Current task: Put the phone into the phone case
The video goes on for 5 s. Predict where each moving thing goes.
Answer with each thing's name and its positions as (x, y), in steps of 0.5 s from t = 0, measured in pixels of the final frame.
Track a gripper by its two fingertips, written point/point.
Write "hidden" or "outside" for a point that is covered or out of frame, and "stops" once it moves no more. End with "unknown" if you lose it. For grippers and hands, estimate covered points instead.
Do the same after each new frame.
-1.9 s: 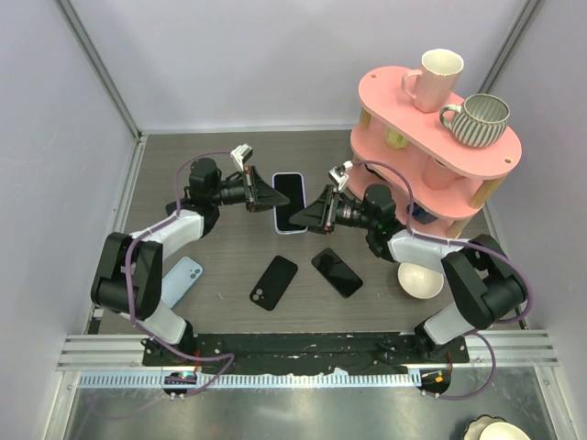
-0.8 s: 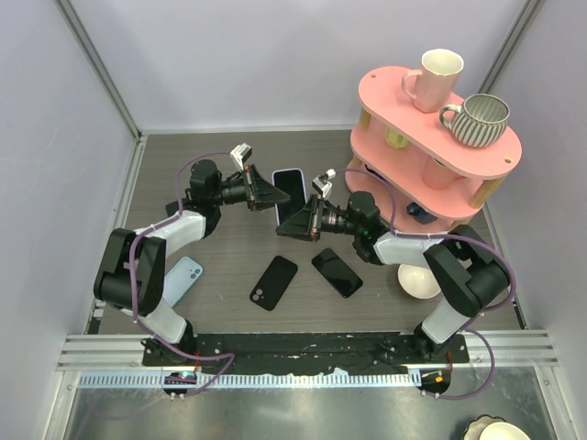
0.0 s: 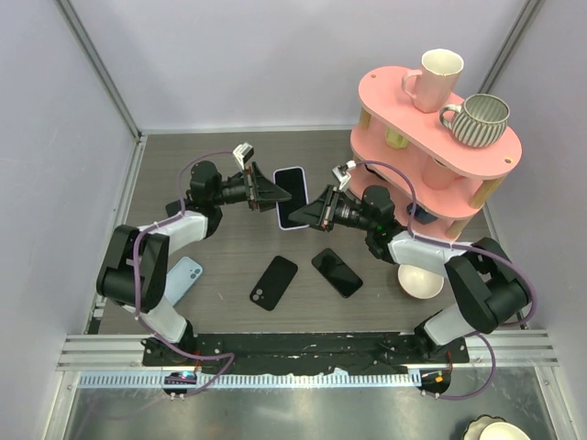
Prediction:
phone in lavender case: (291, 198) (297, 201) (292, 210) stops
robot's left gripper: (290, 200)/(290, 195) (251, 200)/(269, 187) (218, 222)/(245, 210) (214, 226)/(242, 215) (220, 234)/(249, 227) (244, 255)/(266, 251) (235, 254)/(261, 248) (206, 239)/(234, 226) (192, 242)/(221, 228) stops
robot's right gripper: (291, 215)/(292, 217) (296, 218)/(298, 219) (290, 223)/(293, 224) (290, 225)/(293, 226) (293, 224)/(302, 229) (308, 220)/(321, 224) (315, 245)/(328, 245) (287, 266)/(294, 251) (284, 290)/(283, 273) (285, 298)/(281, 284) (280, 294)/(278, 287)

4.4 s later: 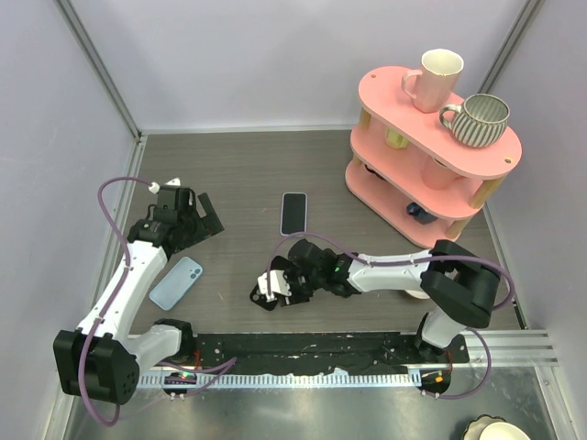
black phone case: (273, 282) (277, 278) (282, 274) (285, 269) stops
robot's left gripper: (191, 241)/(220, 227) (191, 241)/(220, 227) (188, 241)/(217, 226) (199, 251)/(224, 234) (221, 261)/(243, 245) (211, 241)/(237, 228) (211, 242)/(237, 230) (213, 243)/(238, 231) stops
robot's right gripper: (286, 299)/(282, 284) (280, 295)/(278, 286) (281, 289)/(281, 287) (274, 269)/(275, 269) (266, 261)/(276, 259) (312, 255)/(343, 251) (329, 268)/(360, 261) (320, 274)/(346, 257) (323, 279)/(346, 261) (322, 278)/(342, 264) (315, 268)/(335, 260)

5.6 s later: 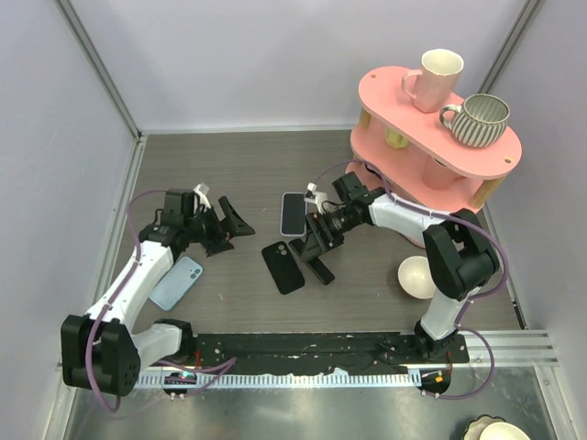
black phone: (312, 261) (313, 258) (308, 254) (306, 254) (308, 254) (310, 247) (297, 221) (290, 205) (289, 199) (291, 196) (302, 211)
robot's left gripper: (233, 245)/(253, 230) (250, 238)/(264, 222) (259, 243)/(271, 229) (277, 246)/(289, 235) (291, 244)/(292, 243) (294, 233)/(295, 232) (288, 215)/(288, 214) (270, 203)/(270, 202) (267, 204)/(267, 203) (271, 208)/(271, 204) (250, 233)/(262, 222)
robot's right gripper: (302, 261)/(314, 256) (303, 259)/(315, 249) (298, 259)/(309, 238) (297, 261)/(306, 238) (299, 264)/(307, 241) (300, 248)/(319, 228) (298, 218)/(322, 215) (293, 208)/(309, 217) (294, 199)/(302, 205) (296, 199)/(296, 199) (333, 197)/(335, 197)

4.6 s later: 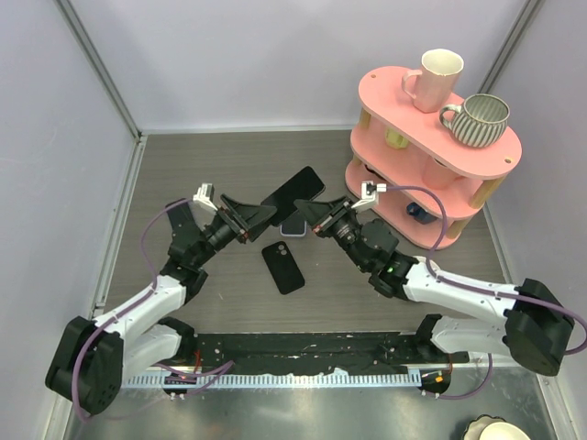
black phone case: (283, 268) (283, 268) (283, 268) (283, 268) (284, 269) (286, 271) (288, 273) (289, 274) (289, 275) (293, 274) (294, 274)
black phone: (293, 195) (305, 216) (302, 237) (288, 259) (284, 266) (286, 268) (288, 271) (289, 273) (289, 274) (293, 273) (294, 273)
robot's left gripper: (273, 216)/(274, 207) (244, 238)/(258, 226) (241, 259)/(255, 247) (247, 264)/(259, 251) (248, 263)/(259, 250) (248, 259)/(259, 247) (251, 259)/(262, 247) (254, 258)/(264, 245) (256, 258)/(265, 245) (256, 258)/(266, 246) (262, 261)/(272, 249)
robot's right gripper: (299, 200)/(299, 201) (331, 201)/(333, 201) (307, 248)/(308, 248) (286, 261)/(287, 260) (284, 262)/(286, 262) (288, 265)/(290, 264) (290, 266)/(292, 266) (291, 269)/(293, 269) (292, 270)/(299, 270) (302, 260)/(312, 259) (309, 265)/(312, 265)

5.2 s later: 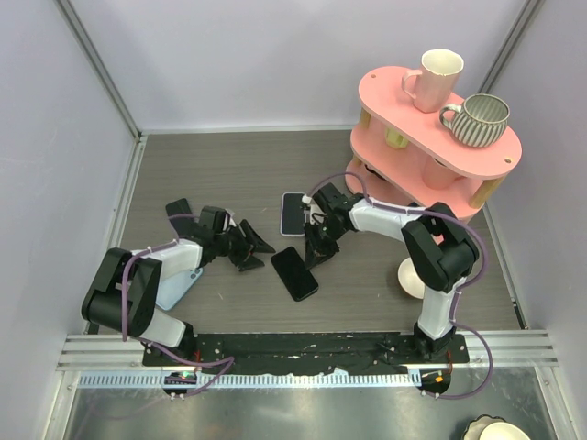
robot's left gripper: (263, 262)/(273, 250) (266, 263)/(276, 251) (266, 264)/(276, 253) (270, 267)/(279, 259) (272, 268)/(274, 266) (274, 267)/(275, 267) (276, 268)/(276, 267) (276, 268)/(277, 267) (276, 268)/(277, 267) (275, 268)/(277, 266) (265, 251)/(279, 242)
robot's right gripper: (306, 268)/(309, 267) (301, 272)/(308, 272) (297, 271)/(311, 269) (290, 270)/(304, 269) (288, 266)/(301, 269) (289, 262)/(300, 266) (290, 262)/(297, 264) (288, 262)/(296, 266) (285, 261)/(295, 266) (293, 266)/(294, 266) (297, 252)/(299, 253)

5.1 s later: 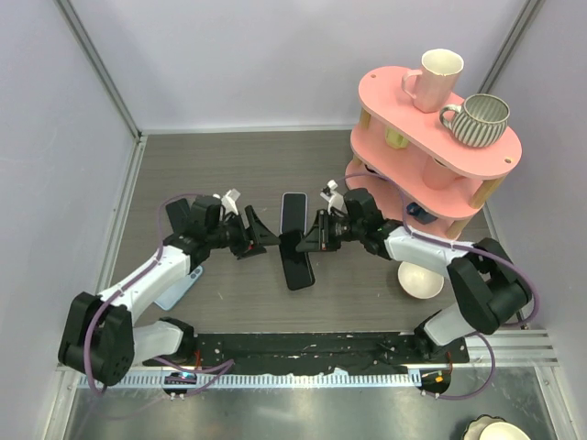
black phone case: (296, 260) (289, 244) (289, 243) (290, 243) (290, 243) (290, 242) (291, 251) (293, 254) (294, 254) (295, 255) (296, 245)
black phone: (296, 259) (289, 244) (289, 243) (290, 243) (290, 243) (290, 242) (291, 251) (293, 254) (294, 254) (295, 255) (296, 245)
robot's left gripper: (266, 249)/(279, 240) (282, 243)/(287, 238) (291, 237)/(291, 237) (293, 240)/(293, 239) (293, 239)/(293, 239) (292, 239)/(293, 238) (295, 249)/(295, 249) (296, 251)/(297, 251) (296, 253)/(297, 253) (298, 251)/(298, 251) (299, 242)/(299, 242)
robot's right gripper: (298, 249)/(300, 249) (293, 232)/(294, 232) (291, 227)/(293, 228) (298, 242)/(302, 243) (297, 269)/(297, 268) (298, 262)/(304, 260) (298, 234)/(304, 233) (296, 224)/(297, 224) (297, 225)/(298, 225) (299, 230)/(304, 228) (303, 243)/(303, 243)

